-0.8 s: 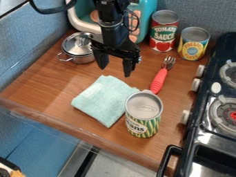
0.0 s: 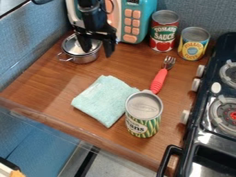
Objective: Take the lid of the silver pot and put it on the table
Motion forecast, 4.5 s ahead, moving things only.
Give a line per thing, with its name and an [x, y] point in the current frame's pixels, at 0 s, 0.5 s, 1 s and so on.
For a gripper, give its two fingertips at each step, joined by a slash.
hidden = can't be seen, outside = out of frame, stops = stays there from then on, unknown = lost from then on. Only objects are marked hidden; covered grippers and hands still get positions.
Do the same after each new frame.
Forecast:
silver pot lid: [81, 44] [81, 44] [81, 44] [81, 44] [81, 43] [86, 36] [107, 36] [128, 52] [131, 61] [132, 62]
black robot gripper: [86, 52]/[108, 57] [78, 44]/[100, 48] [70, 37]/[91, 40] [73, 42]/[84, 44] [75, 43]/[82, 45] [83, 37]/[88, 38] [104, 37]/[109, 38] [124, 52]/[129, 54] [127, 61]/[132, 63] [126, 64]/[133, 66]

